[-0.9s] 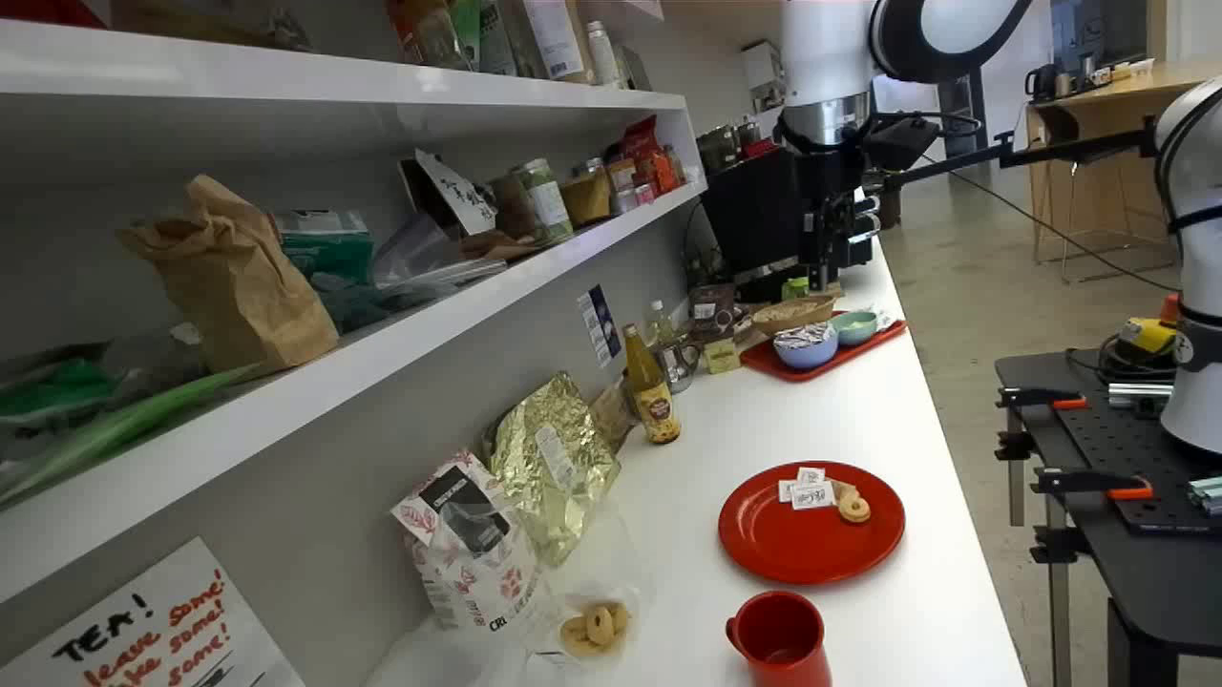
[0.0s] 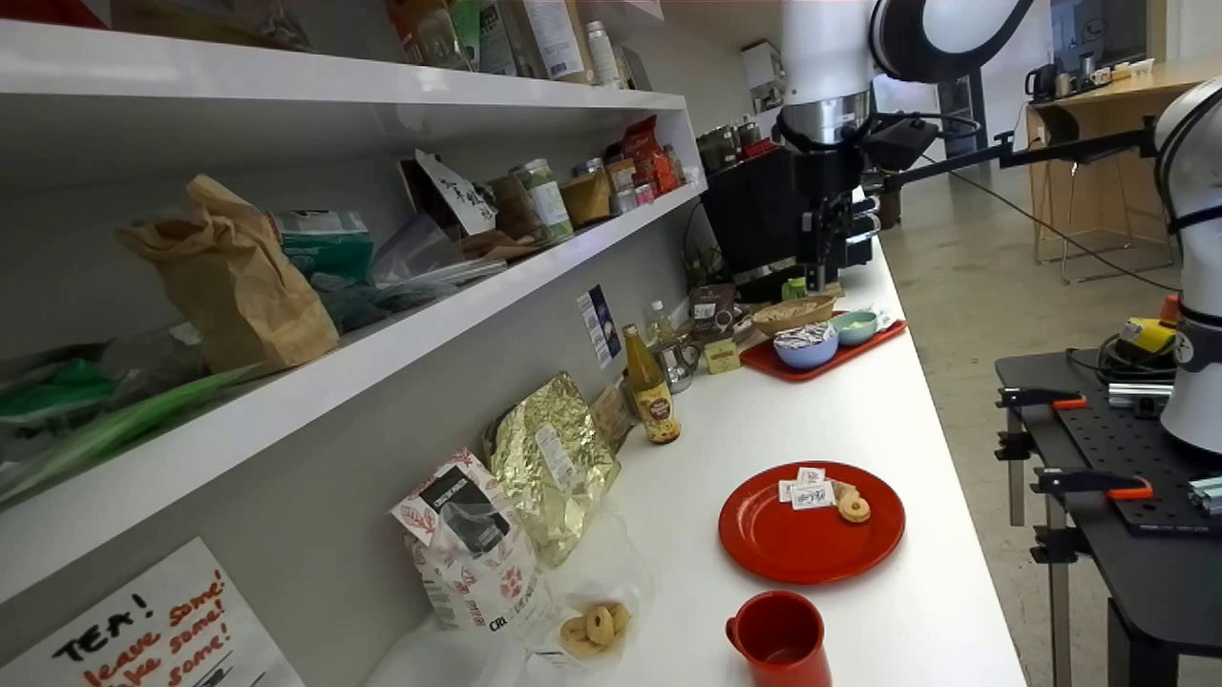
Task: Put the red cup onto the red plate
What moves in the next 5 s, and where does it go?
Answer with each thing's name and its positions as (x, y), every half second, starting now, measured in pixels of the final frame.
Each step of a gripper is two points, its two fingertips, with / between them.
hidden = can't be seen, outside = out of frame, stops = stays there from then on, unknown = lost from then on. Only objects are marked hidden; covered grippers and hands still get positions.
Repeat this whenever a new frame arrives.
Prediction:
red cup: (779, 645) (779, 645) (779, 645) (779, 645) (779, 645) (779, 645) (779, 645) (778, 643) (773, 634) (757, 616) (744, 587)
gripper: (834, 267)/(814, 292) (791, 308)/(769, 331) (754, 385)/(737, 422) (729, 469)/(712, 518) (745, 546)/(733, 608) (742, 547)/(731, 612) (759, 555)/(753, 621) (771, 573)/(770, 624) (773, 591)/(773, 603) (763, 587)/(763, 591) (747, 554)/(746, 558)

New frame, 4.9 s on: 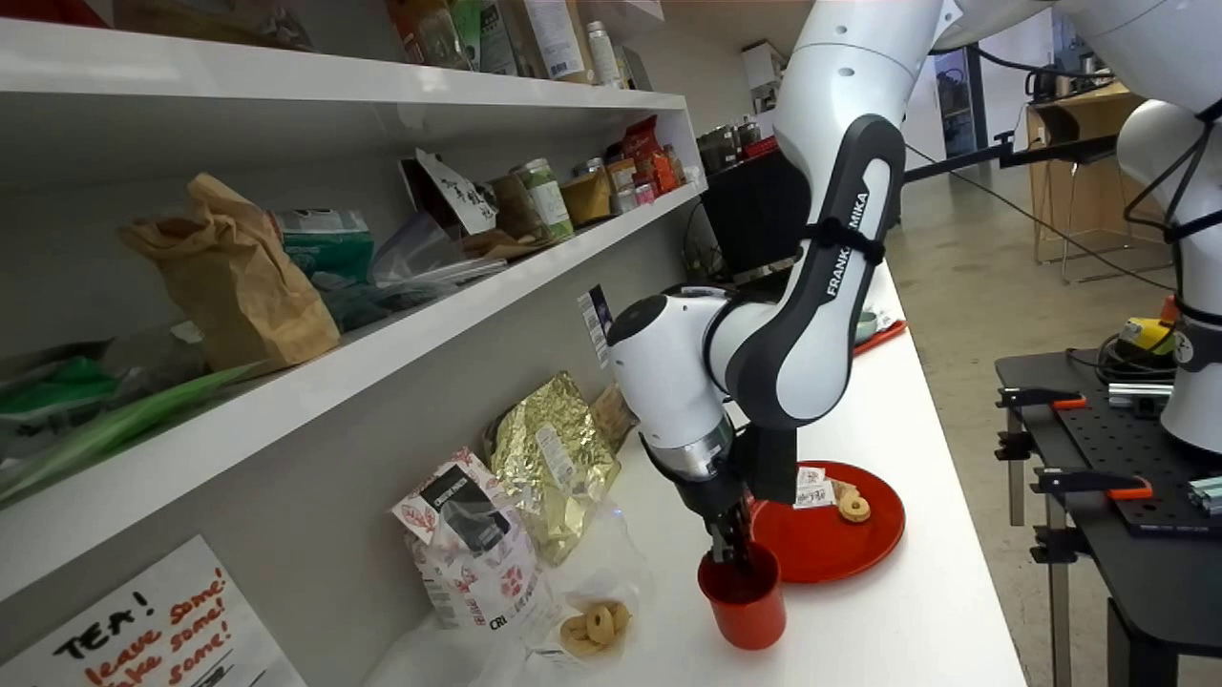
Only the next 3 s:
red cup: (743, 595) (747, 565) (754, 546) (763, 528) (772, 514) (780, 515) (787, 517)
gripper: (748, 563)/(747, 567) (752, 537)/(752, 540) (762, 519)/(761, 522) (767, 498)/(766, 501) (782, 488)/(781, 491) (793, 491)/(792, 494) (795, 493)/(794, 496)

